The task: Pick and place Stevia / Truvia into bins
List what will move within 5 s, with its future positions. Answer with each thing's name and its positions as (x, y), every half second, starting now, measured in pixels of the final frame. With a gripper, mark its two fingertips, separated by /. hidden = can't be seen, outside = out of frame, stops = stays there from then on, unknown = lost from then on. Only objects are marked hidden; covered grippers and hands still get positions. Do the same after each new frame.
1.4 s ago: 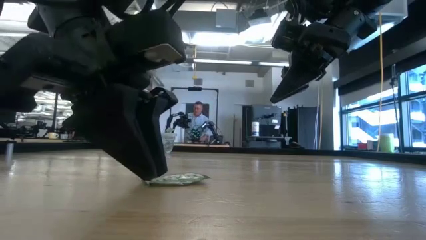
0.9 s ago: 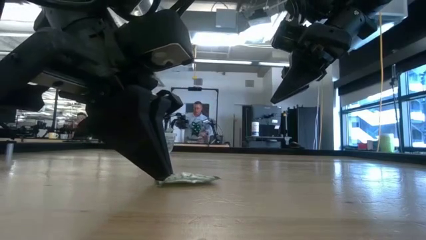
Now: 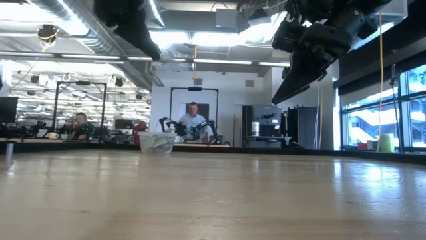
green and white sweetener packet: (168, 60) (163, 98) (161, 122) (160, 136) stops
robot's left gripper: (158, 59)/(158, 59) (153, 104)/(153, 104) (153, 123)/(153, 123) (152, 131)/(154, 131) (159, 84)/(162, 83) (145, 71)/(146, 68) (132, 73)/(133, 71) (123, 75)/(124, 73) (119, 74)/(120, 71) stops
robot's right gripper: (275, 98)/(273, 102) (275, 98)/(273, 102) (275, 98)/(273, 102) (275, 98)/(273, 102) (285, 70)/(281, 75) (309, 51)/(305, 58) (322, 58)/(318, 65) (327, 61)/(323, 67) (333, 57)/(329, 63) (333, 56)/(329, 62) (332, 51)/(328, 57)

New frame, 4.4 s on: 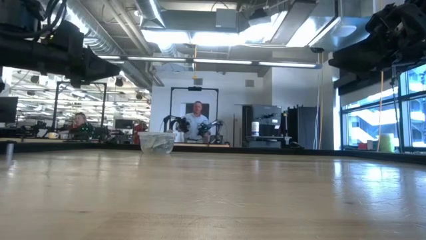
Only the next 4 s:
robot's right gripper: (333, 56)/(329, 62) (333, 54)/(329, 61) (328, 54)/(325, 60) (328, 47)/(325, 53) (327, 57)/(324, 64) stops

